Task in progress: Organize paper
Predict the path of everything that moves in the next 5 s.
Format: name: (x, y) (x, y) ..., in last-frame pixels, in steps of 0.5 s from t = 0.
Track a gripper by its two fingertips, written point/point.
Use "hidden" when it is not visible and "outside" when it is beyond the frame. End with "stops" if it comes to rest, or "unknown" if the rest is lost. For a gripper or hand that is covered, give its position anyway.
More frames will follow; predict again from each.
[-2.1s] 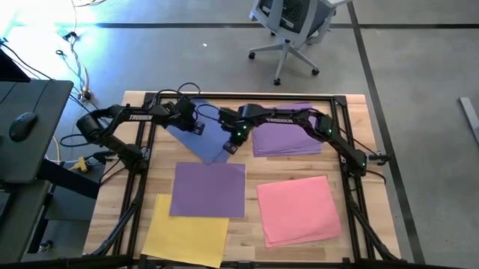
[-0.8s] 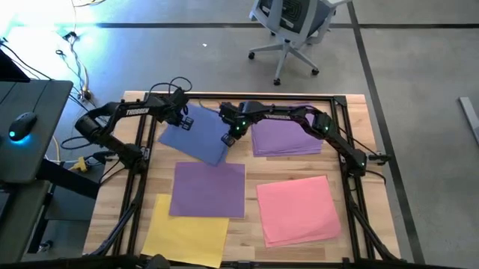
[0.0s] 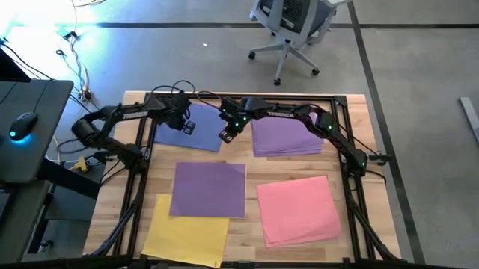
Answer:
blue paper stack: (192, 126) (199, 129) (203, 130) stops
robot's left gripper: (180, 125)/(180, 125) (190, 133)/(190, 133) (168, 127)/(168, 127) (162, 136)/(162, 136) (165, 137)/(165, 137) (170, 136)/(170, 136) (172, 136)/(172, 136) (172, 135)/(172, 135) (169, 133)/(169, 133) (180, 132)/(180, 132) (186, 142)/(186, 142)
robot's right gripper: (228, 136)/(228, 136) (233, 121)/(233, 121) (242, 122)/(242, 122) (244, 137)/(244, 137) (241, 141)/(241, 141) (240, 142)/(240, 142) (236, 140)/(236, 140) (239, 141)/(239, 141) (240, 138)/(240, 138) (239, 146)/(239, 146) (248, 181)/(248, 181)

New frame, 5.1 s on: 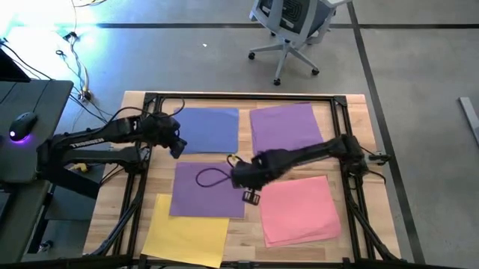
purple paper sheet: (209, 190) (209, 190) (209, 190) (209, 190) (209, 190) (209, 190) (209, 190) (208, 186) (207, 182) stops
robot's left gripper: (187, 144)/(187, 144) (187, 157)/(187, 157) (202, 167)/(202, 167) (189, 173)/(189, 173) (188, 183)/(188, 183) (196, 188)/(196, 188) (191, 182)/(191, 182) (196, 181)/(196, 181) (203, 189)/(203, 189) (201, 183)/(201, 183) (214, 200)/(213, 205)
robot's right gripper: (252, 181)/(252, 180) (269, 215)/(272, 209) (238, 241)/(240, 233) (248, 202)/(247, 195) (230, 165)/(231, 160) (233, 180)/(234, 171) (230, 217)/(226, 203) (236, 221)/(232, 209) (234, 209)/(234, 205) (228, 202)/(228, 202) (226, 206)/(226, 206)

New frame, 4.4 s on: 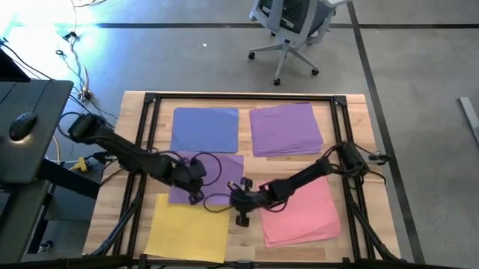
robot's left gripper: (201, 184)/(201, 184) (212, 196)/(212, 199) (219, 203)/(218, 213) (216, 210)/(216, 210) stops
robot's right gripper: (230, 204)/(230, 204) (226, 206)/(226, 206) (224, 205)/(224, 205) (225, 208)/(225, 208) (237, 213)/(238, 206) (228, 206)/(229, 200) (228, 208)/(229, 202) (229, 204)/(230, 198) stops

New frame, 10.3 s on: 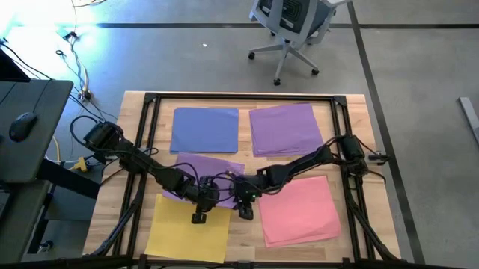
purple paper sheet: (204, 181) (204, 180) (201, 182) (218, 164) (234, 147) (253, 120) (269, 98) (270, 112) (275, 125) (281, 128) (282, 128)
robot's left gripper: (215, 206)/(215, 206) (215, 206)/(215, 206) (216, 205)/(216, 205) (217, 195)/(217, 197) (215, 187)/(215, 190) (216, 183)/(216, 186) (222, 160)/(222, 163) (224, 133)/(224, 136) (228, 116)/(229, 119) (247, 120)/(248, 123) (250, 124)/(251, 127)
robot's right gripper: (233, 209)/(233, 203) (233, 205)/(233, 199) (232, 204)/(232, 202) (240, 187)/(240, 187) (257, 146)/(257, 146) (271, 100)/(271, 100) (270, 75)/(270, 75) (271, 129)/(271, 129) (298, 148)/(298, 148) (315, 141)/(315, 141) (316, 145)/(316, 145)

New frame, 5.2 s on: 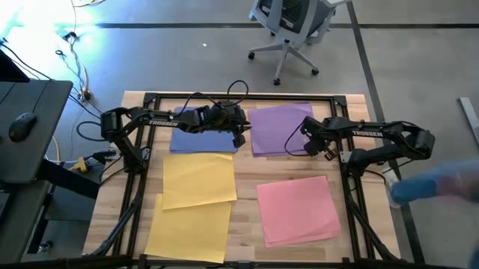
robot's left gripper: (250, 124)/(251, 127) (247, 127)/(248, 130) (245, 135)/(247, 136) (248, 138)/(248, 139) (248, 139)/(248, 139) (246, 129)/(246, 129) (260, 107)/(260, 107) (260, 105)/(260, 105) (258, 115)/(258, 115) (281, 155)/(281, 155) (279, 161)/(279, 161)
robot's right gripper: (315, 145)/(314, 144) (324, 141)/(319, 134) (325, 129)/(327, 126) (323, 134)/(324, 134) (317, 144)/(317, 144) (318, 142)/(318, 142) (302, 158)/(302, 158) (285, 156)/(285, 156) (287, 144)/(287, 144) (290, 111)/(290, 111) (290, 105)/(290, 105)

